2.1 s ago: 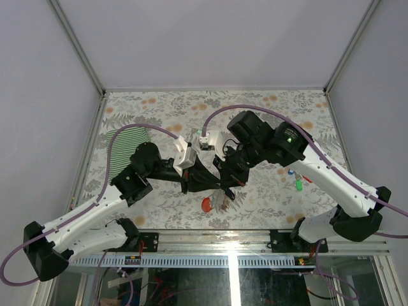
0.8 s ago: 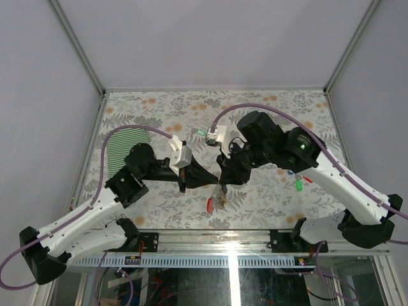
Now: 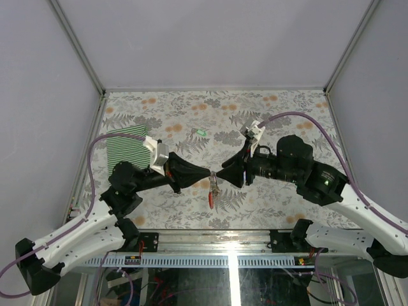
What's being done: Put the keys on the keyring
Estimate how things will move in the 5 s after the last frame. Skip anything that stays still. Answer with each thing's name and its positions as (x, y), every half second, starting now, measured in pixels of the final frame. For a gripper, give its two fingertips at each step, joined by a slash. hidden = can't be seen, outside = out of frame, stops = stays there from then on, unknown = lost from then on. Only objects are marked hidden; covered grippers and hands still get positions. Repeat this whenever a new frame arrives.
robot's right gripper: (217, 173)/(222, 165) (213, 169)/(218, 163) (211, 170)/(212, 167) (211, 169)/(211, 169) (213, 170)/(213, 170) (212, 171)/(212, 171) (211, 171)/(211, 171) (211, 175)/(213, 171) (220, 174)/(223, 164) (214, 181)/(214, 170) (209, 185)/(210, 174)

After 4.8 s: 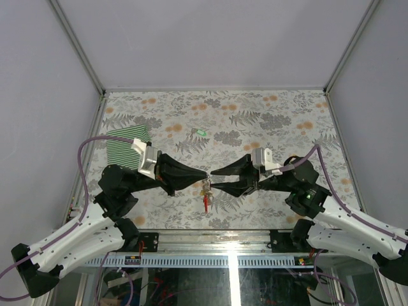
red-handled keyring with keys: (207, 193) (208, 196) (207, 196) (207, 197) (213, 192) (221, 192) (221, 197) (218, 200) stops
robot's left gripper: (207, 174)/(207, 175) (208, 176)/(208, 177) (208, 176)/(208, 177) (209, 177)/(209, 178) (207, 172)/(207, 178) (207, 169)/(209, 177) (204, 170)/(206, 182) (207, 173)/(209, 184) (216, 177)/(217, 185) (219, 180)/(219, 188) (219, 182)/(219, 188)
robot's right gripper: (211, 184)/(211, 173) (208, 186)/(208, 177) (207, 185)/(207, 178) (207, 182)/(207, 182) (214, 176)/(214, 176) (225, 173)/(225, 173) (227, 182)/(227, 182) (223, 189)/(223, 189) stops

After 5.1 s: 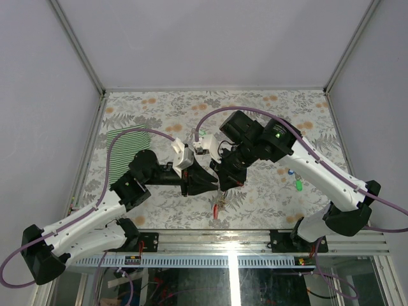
red-handled keyring with keys: (219, 203) (215, 202) (216, 203) (216, 200) (214, 193) (213, 187) (213, 188) stops
robot's left gripper: (219, 182)/(219, 188) (220, 185)/(220, 188) (221, 186)/(221, 187) (220, 185)/(220, 185) (215, 177)/(215, 178) (213, 170)/(213, 170) stops
robot's right gripper: (222, 189)/(222, 189) (221, 189)/(221, 189) (222, 189)/(222, 189) (221, 187)/(222, 182) (224, 175)/(228, 168) (219, 170)/(223, 166) (217, 168)/(221, 165) (214, 171)/(217, 168) stops

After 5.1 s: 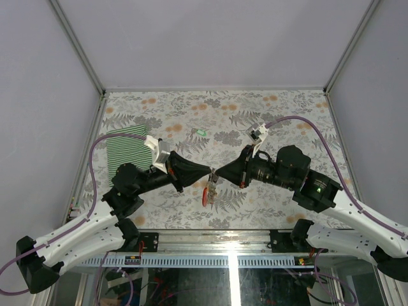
red-handled keyring with keys: (210, 188) (211, 187) (212, 186) (212, 186) (212, 186) (210, 193) (209, 197) stops
robot's left gripper: (212, 169)/(212, 169) (212, 169)/(212, 169) (212, 169)/(212, 169) (212, 169)/(212, 169) (212, 170)/(212, 171) (214, 178)/(214, 179) stops
robot's right gripper: (216, 171)/(216, 171) (217, 171)/(217, 171) (217, 172)/(217, 172) (215, 175)/(217, 173) (223, 174)/(227, 166) (220, 184)/(222, 172) (215, 189)/(215, 178) stops

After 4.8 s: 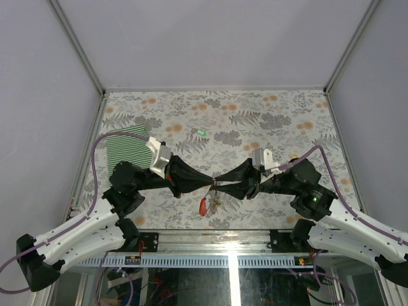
red-handled keyring with keys: (210, 199) (209, 197) (209, 198) (210, 198) (211, 198) (212, 197) (215, 197) (219, 198) (223, 200) (223, 201) (218, 201)
robot's left gripper: (215, 180)/(215, 180) (215, 179)/(215, 179) (215, 179)/(215, 179) (216, 179)/(216, 179) (216, 179)/(216, 179) (216, 179)/(216, 179) (216, 178)/(216, 179) (214, 172)/(214, 177) (212, 170)/(213, 176) (214, 172)/(215, 180) (216, 175)/(217, 185)
robot's right gripper: (214, 187)/(215, 179) (218, 187)/(219, 178) (220, 187)/(221, 175) (218, 186)/(219, 177) (216, 185)/(216, 180) (215, 183)/(215, 182) (216, 182)/(216, 182) (221, 183)/(221, 183) (227, 187)/(227, 187) (225, 189)/(225, 189) (222, 187)/(222, 187)

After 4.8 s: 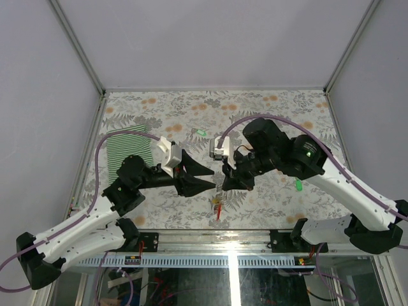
red-handled keyring with keys: (217, 202) (218, 200) (218, 198) (217, 199) (214, 198) (212, 192) (212, 187) (212, 185) (211, 183) (215, 196) (217, 188)
robot's left gripper: (216, 174)/(217, 184) (219, 175)/(219, 184) (220, 178)/(220, 183) (220, 180)/(220, 183) (220, 182)/(220, 183) (214, 175)/(214, 175) (214, 171)/(214, 171) stops
robot's right gripper: (223, 188)/(223, 188) (221, 185)/(221, 185) (221, 183)/(221, 183) (221, 183)/(221, 183) (220, 183)/(220, 183) (226, 172)/(229, 163) (221, 177)/(224, 171) (219, 182)/(221, 173) (216, 184)/(217, 175) (233, 179)/(236, 166) (222, 186)/(225, 176)

